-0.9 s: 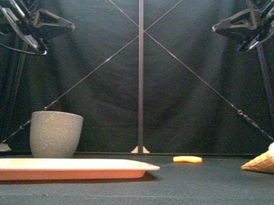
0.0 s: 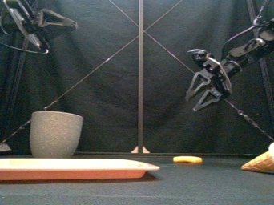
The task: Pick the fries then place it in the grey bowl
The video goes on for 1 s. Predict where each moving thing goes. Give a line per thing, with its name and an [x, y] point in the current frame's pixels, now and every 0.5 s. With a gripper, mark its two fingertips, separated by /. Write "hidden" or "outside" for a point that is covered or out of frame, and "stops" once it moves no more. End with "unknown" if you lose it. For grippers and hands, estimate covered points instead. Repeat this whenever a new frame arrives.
right black gripper: [194, 110]/[187, 101] [198, 138]/[190, 132] [191, 157]/[182, 155]

